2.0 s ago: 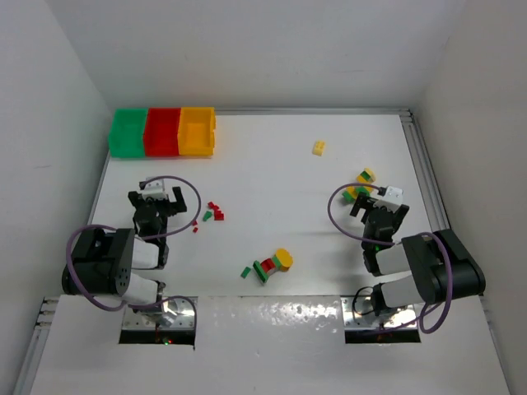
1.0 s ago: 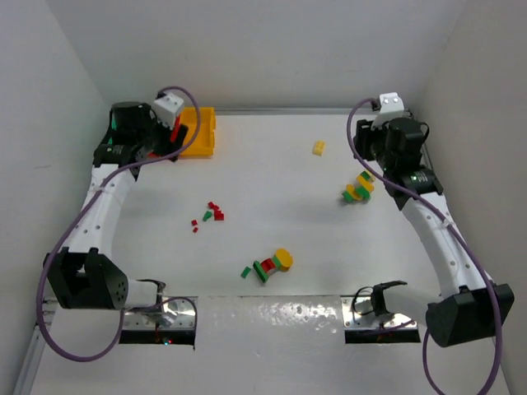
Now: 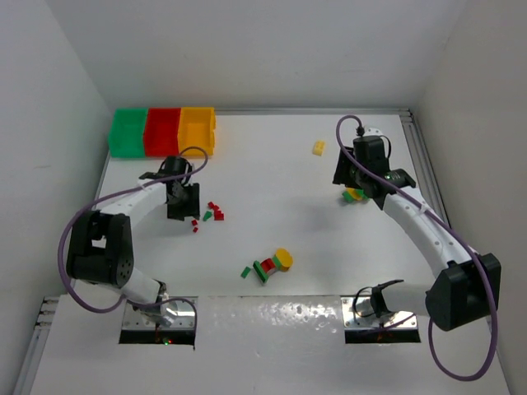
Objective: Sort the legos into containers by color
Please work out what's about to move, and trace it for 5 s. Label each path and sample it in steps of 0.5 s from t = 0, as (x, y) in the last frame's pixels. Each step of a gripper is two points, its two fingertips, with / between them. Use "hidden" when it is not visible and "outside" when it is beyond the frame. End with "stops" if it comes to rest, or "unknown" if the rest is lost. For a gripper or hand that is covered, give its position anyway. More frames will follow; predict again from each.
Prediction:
small red lego: (194, 222) (194, 222) (193, 222) (191, 222) (187, 172) hidden hidden hidden (163, 138) stops
robot's left gripper: (185, 219)/(199, 218) (188, 218)/(201, 216) (189, 222)/(199, 221) (189, 221)/(194, 221) (166, 132)/(171, 131) (161, 125)/(165, 125) (154, 124)/(169, 123) (175, 132)/(189, 136) (207, 193)/(218, 204) (208, 199)/(217, 208) (208, 202)/(214, 208)
robot's right gripper: (336, 175)/(353, 178) (338, 181)/(355, 184) (339, 181)/(356, 184) (341, 181)/(359, 184) (337, 180)/(354, 183) (334, 181)/(350, 183) (334, 183)/(351, 185) stops

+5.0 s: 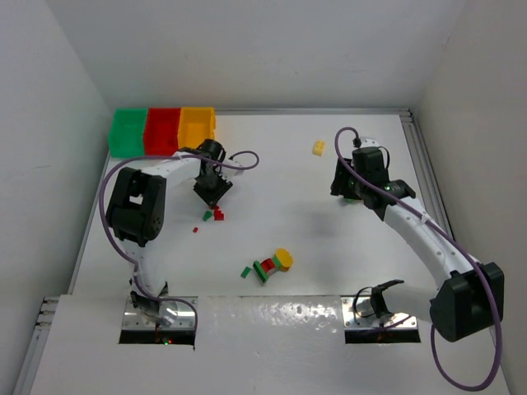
small red lego: (211, 205) (211, 205) hidden hidden hidden hidden hidden (167, 133) stops
robot's left gripper: (208, 202)/(214, 208) (212, 195)/(215, 198) (200, 143)/(204, 145) (156, 116)/(161, 117) (158, 130)/(171, 134) (155, 116)/(164, 119) (187, 207)/(196, 218) (192, 222)/(201, 232) (194, 226)/(199, 231) (193, 228)/(197, 232) (196, 219)/(198, 221)
robot's right gripper: (333, 186)/(350, 188) (334, 190)/(347, 192) (295, 175)/(306, 175) (291, 173)/(303, 173) (292, 177)/(304, 177) (293, 178)/(305, 177) (292, 182)/(304, 181) (293, 183)/(306, 181) (296, 183)/(309, 181) stops

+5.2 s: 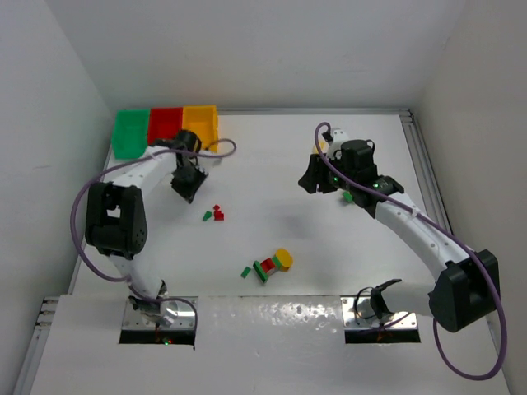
small red lego: (217, 207) (217, 207) (217, 207) (217, 207) (217, 207) (215, 207) (213, 206) (212, 206) hidden hidden (170, 137)
robot's left gripper: (187, 199)/(189, 201) (153, 111)/(157, 111) (155, 122)/(167, 122) (164, 130)/(171, 130) (211, 192)/(221, 200) (212, 200)/(222, 208) (211, 203)/(216, 207) (210, 184)/(214, 186) (162, 109)/(166, 109) (163, 120)/(168, 120) (159, 123)/(174, 124)

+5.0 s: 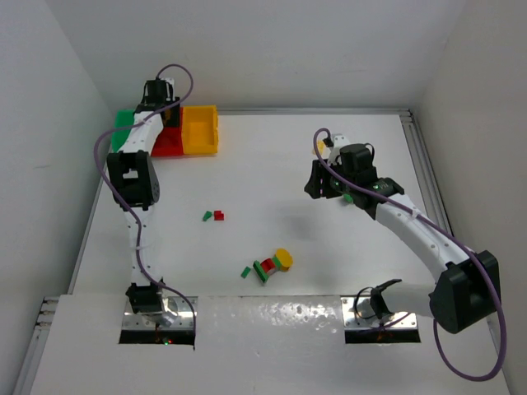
red rectangular lego: (219, 217) (219, 217) (219, 217) hidden hidden hidden (230, 200) hidden hidden hidden (164, 142)
robot's left gripper: (159, 123)/(173, 124) (167, 119)/(181, 123) (215, 197)/(221, 208) (219, 211)/(223, 223) (224, 213)/(227, 222) (221, 217)/(223, 222) (230, 203)/(233, 207) (184, 118)/(189, 118) (164, 121)/(168, 122) (158, 122)/(168, 124) (182, 149)/(194, 152)

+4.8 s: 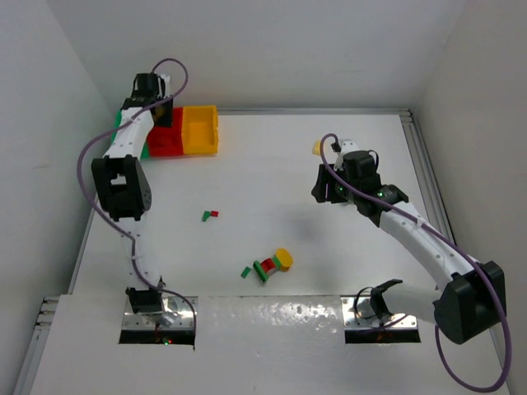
small red lego: (214, 214) (214, 214) (214, 214) (213, 212) (214, 209) (218, 199) hidden hidden (166, 140) hidden (166, 140)
robot's left gripper: (159, 124)/(170, 125) (212, 194)/(219, 198) (213, 211)/(221, 215) (210, 214)/(219, 218) (212, 212)/(219, 216) (215, 206)/(221, 209) (150, 105)/(158, 106) (161, 129)/(169, 129) (158, 124)/(172, 124) (204, 192)/(218, 203) (197, 213)/(209, 224)

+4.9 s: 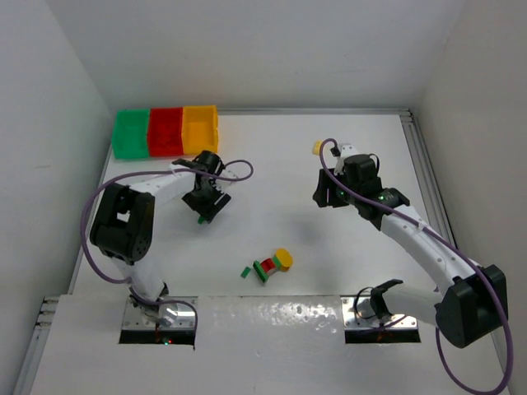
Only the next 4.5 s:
small green lego: (202, 218) (202, 215) hidden hidden hidden hidden hidden (137, 139) stops
robot's left gripper: (196, 210)/(210, 222) (201, 219)/(204, 222) (164, 142)/(170, 143) (120, 123)/(125, 123) (120, 127)/(130, 127) (116, 122)/(133, 122) (205, 145)/(217, 151) (208, 178)/(219, 184) (224, 210)/(232, 222) (241, 242)/(249, 251)
robot's right gripper: (314, 196)/(329, 194) (314, 196)/(329, 194) (314, 196)/(329, 194) (303, 180)/(317, 178) (300, 173)/(315, 173) (301, 174)/(316, 173) (291, 205)/(306, 198) (303, 219)/(320, 211) (302, 210)/(320, 203) (306, 207)/(325, 200)

